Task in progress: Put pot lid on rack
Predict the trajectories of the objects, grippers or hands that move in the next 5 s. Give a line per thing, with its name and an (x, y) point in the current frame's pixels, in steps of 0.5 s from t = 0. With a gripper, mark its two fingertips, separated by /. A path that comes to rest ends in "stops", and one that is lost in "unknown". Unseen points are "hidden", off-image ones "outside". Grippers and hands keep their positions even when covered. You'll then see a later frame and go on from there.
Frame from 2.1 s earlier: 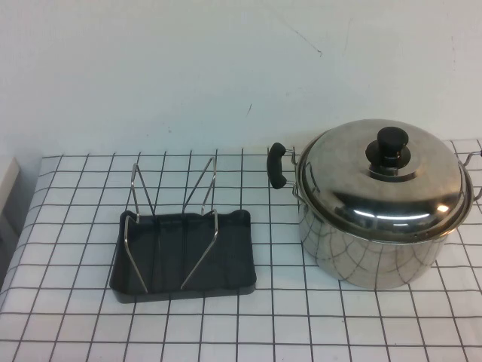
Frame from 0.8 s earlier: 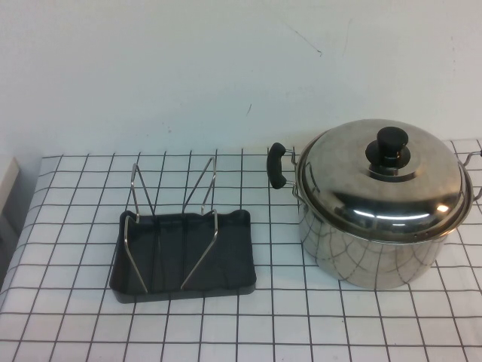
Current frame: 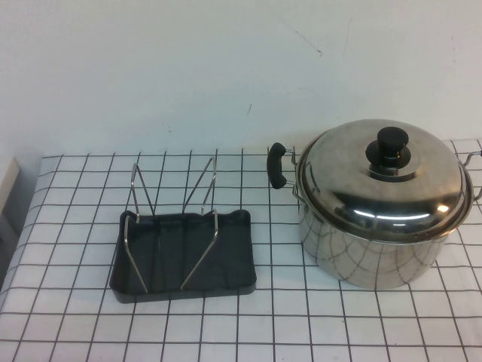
steel pot lid with black knob: (384, 176) (384, 176) (384, 176) (384, 176) (384, 176) (384, 176) (384, 176) (384, 176) (384, 176) (337, 178) (258, 181)
robot's right gripper: outside outside outside outside outside outside (402, 111)/(418, 101) (351, 122)/(400, 101) (349, 139)/(395, 122) (364, 112)/(388, 104) (357, 46)/(384, 27)

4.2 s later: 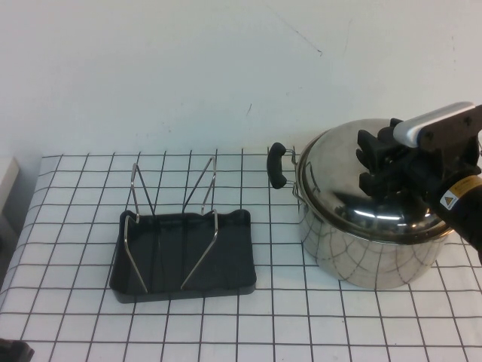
steel pot lid with black knob: (384, 176) (305, 179) (226, 182) (148, 185) (89, 232) (96, 256) (96, 142) (151, 134) (147, 149) (143, 164) (144, 174)
robot's left gripper: outside outside (3, 225)/outside (32, 239)/outside (34, 260)/(19, 264) (65, 283)/(59, 285) (94, 145)/(97, 143) (153, 111)/(157, 106) (161, 132)/(165, 128) (160, 143)/(164, 140) (154, 158)/(158, 155)
robot's right gripper: (358, 135)/(387, 124) (374, 88)/(400, 79) (274, 62)/(300, 26) (123, 128)/(149, 79) (78, 180)/(102, 134) (73, 167)/(115, 91) outside outside (473, 62)/(473, 62) (480, 55)/outside outside

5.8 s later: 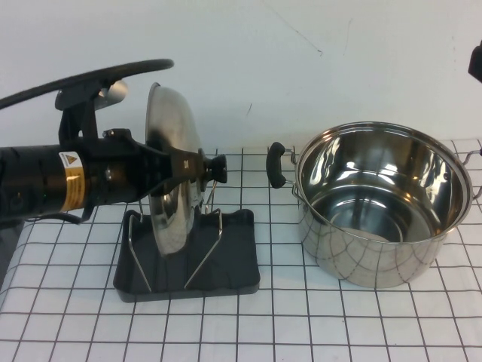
steel pot lid with black knob: (177, 170) (173, 186) (182, 198) (172, 200) stops
robot's left gripper: (194, 164)/(199, 163) (191, 184)/(197, 184) (198, 199)/(203, 200) (180, 200)/(217, 202) (158, 160)/(200, 167) (104, 77)/(108, 78) outside (33, 276)/(33, 276) (89, 305)/(89, 305) (90, 305)/(90, 305) outside
robot's right gripper: (473, 72)/(473, 72) (474, 71)/(474, 70) (476, 68)/(477, 68) (477, 68)/(477, 68) (476, 69)/(477, 68) (469, 76)/(470, 75) outside outside outside stops

